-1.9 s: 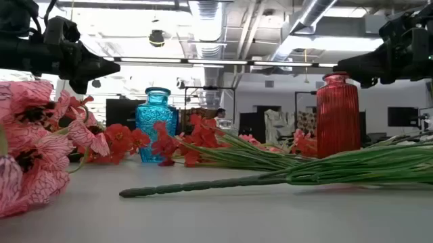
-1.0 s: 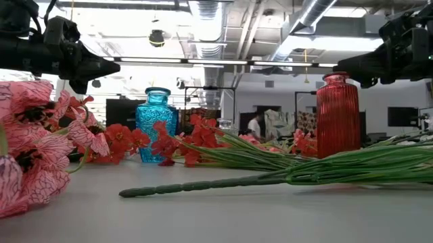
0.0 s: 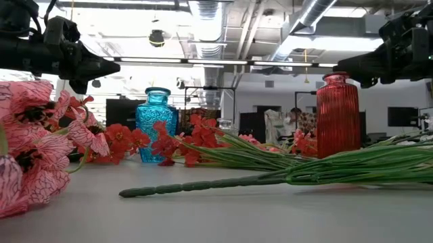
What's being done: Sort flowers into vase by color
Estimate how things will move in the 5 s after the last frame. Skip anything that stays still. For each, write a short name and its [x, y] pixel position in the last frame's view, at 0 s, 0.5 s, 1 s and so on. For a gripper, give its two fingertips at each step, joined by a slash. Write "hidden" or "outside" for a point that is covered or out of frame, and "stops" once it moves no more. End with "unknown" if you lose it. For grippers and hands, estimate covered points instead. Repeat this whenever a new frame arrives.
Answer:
red flower bunch: [98, 137] [98, 137] [98, 137] [98, 137] [98, 137] [99, 137] [99, 138] [103, 137] [116, 136] [125, 118] [134, 100]
white flower bunch: [103, 148] [103, 148] [103, 148] [103, 148] [103, 148] [103, 148] [103, 148] [103, 148] [103, 148] [104, 140] [105, 132]
robot's left gripper: [119, 70]/[119, 70] [121, 53]/[120, 50] [116, 72]/[113, 69] [119, 89]/[111, 89] [109, 122]/[96, 126] [104, 139]/[87, 144] [111, 144]/[94, 149] [105, 146]/[95, 148] [101, 147]/[100, 147] [104, 136]/[104, 136] [108, 102]/[108, 102]
robot's right gripper: [338, 68]/[333, 73] [338, 47]/[333, 56] [338, 47]/[333, 56] [338, 47]/[333, 57] [338, 48]/[333, 58] [338, 55]/[333, 64] stops

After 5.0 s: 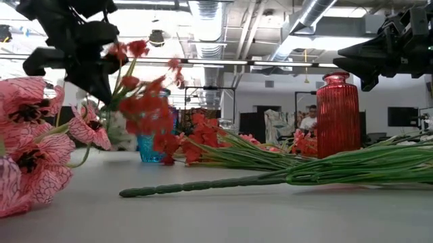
red flower bunch: [134, 100] [142, 51] [136, 30] [146, 24] [179, 20] [199, 26] [218, 34] [231, 46] [236, 58] [238, 69] [240, 80]
white flower bunch: [105, 132] [100, 100] [104, 139] [105, 147] stops
robot's left gripper: [108, 102]/[108, 102] [109, 68]/[109, 68] [119, 39]/[119, 39] [145, 11]/[145, 11] outside [200, 25]/[200, 25] [221, 45]/[221, 45] [228, 59]/[228, 59] [227, 78]/[227, 78] [223, 91]/[225, 90] [206, 89]/[210, 88]

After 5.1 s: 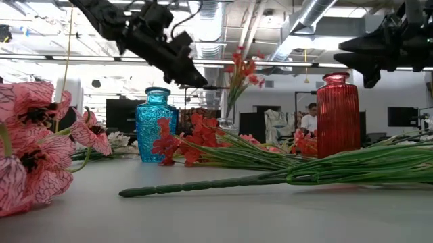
red flower bunch: [329, 145] [329, 145] [329, 145] [329, 145] [329, 145] [329, 144] [317, 114] [304, 85] [273, 71] [241, 56] [221, 52]
robot's left gripper: [202, 85]/[205, 84] [194, 71]/[196, 69] [194, 72]/[196, 70] [193, 73]/[196, 71] [193, 74]/[195, 71] [193, 74]/[195, 71] [193, 74]/[195, 71] [194, 73]/[196, 70] stops
robot's right gripper: [337, 47]/[333, 58] [330, 56]/[328, 66] [338, 86]/[339, 92] [343, 115]/[352, 121] [357, 153]/[367, 153] [359, 162]/[364, 161] [348, 145]/[349, 145] [307, 93]/[308, 94] [252, 40]/[252, 41] [224, 38]/[225, 39] [220, 61]/[221, 62]

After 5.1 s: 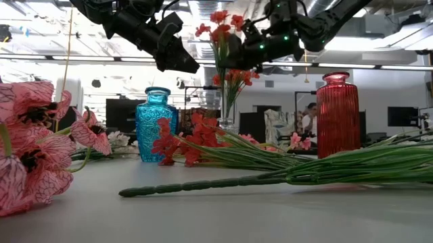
red flower bunch: [221, 54] [219, 59] [223, 81] [208, 83] [205, 83] stops
white flower bunch: [105, 147] [105, 147] [105, 147] [105, 147] [105, 147] [105, 147] [105, 147] [105, 147] [107, 147] [109, 148] [114, 146]
robot's left gripper: [195, 71]/[197, 68] [195, 71]/[197, 68] [194, 72]/[197, 69] [169, 69]/[171, 64] [111, 84]/[115, 75] [76, 94]/[84, 86] [66, 120]/[77, 117] [71, 150]/[82, 153] [78, 152]/[90, 155] [82, 154]/[93, 157] [84, 160]/[87, 162]
robot's right gripper: [220, 64]/[221, 64] [220, 68]/[222, 69] [222, 80]/[228, 82] [235, 79]/[242, 82] [250, 72]/[256, 76] [251, 68]/[256, 72] [253, 70]/[257, 73] stops

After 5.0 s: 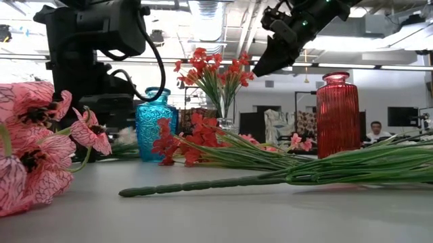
white flower bunch: [114, 146] [116, 138] [133, 65] [150, 24] [164, 22] [168, 24] [170, 31] [170, 51] [168, 52] [173, 55] [187, 52]
robot's left gripper: [84, 160]/[87, 162] [74, 140]/[74, 140] [118, 74]/[118, 74] [151, 32]/[152, 32] [169, 22]/[169, 22] [172, 28]/[172, 28] [169, 45]/[169, 44] [162, 62]/[165, 57] [154, 55]/[154, 46] [151, 51]/[151, 42] [151, 51]/[151, 42]
robot's right gripper: [255, 71]/[258, 75] [255, 71]/[258, 75] [255, 71]/[258, 75] [255, 71]/[258, 75] [255, 71]/[258, 75] [255, 71]/[258, 75] [255, 71]/[258, 75] [255, 71]/[258, 75] [264, 104]/[267, 104] [277, 136]/[279, 133] [279, 143]/[280, 140]

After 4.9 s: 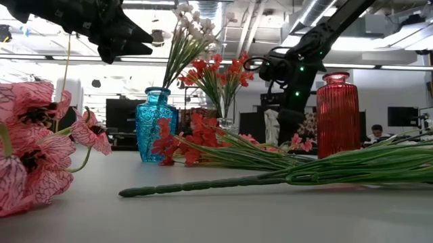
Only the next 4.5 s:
red flower bunch: [232, 85] [232, 85] [231, 87] [229, 90] [227, 94] stops
small pink flower bunch: [257, 146] [257, 146] [255, 146] [249, 145] [244, 145] [234, 113] [231, 86] [256, 74] [268, 39] [260, 4]
robot's left gripper: [151, 51]/[151, 42] [151, 51]/[151, 42] [151, 51]/[151, 42] [151, 51]/[151, 42] [151, 51]/[151, 42] [151, 51]/[151, 42] [151, 51]/[151, 42] [151, 51]/[152, 42] [152, 50]/[152, 41] outside
robot's right gripper: [279, 144]/[280, 141] [279, 146]/[280, 143] [281, 144]/[281, 144] [281, 145]/[281, 145] [279, 144]/[279, 144] [283, 116]/[283, 116] [309, 91]/[309, 91] [345, 76]/[345, 76] [353, 53]/[353, 54] [330, 11]/[330, 13]

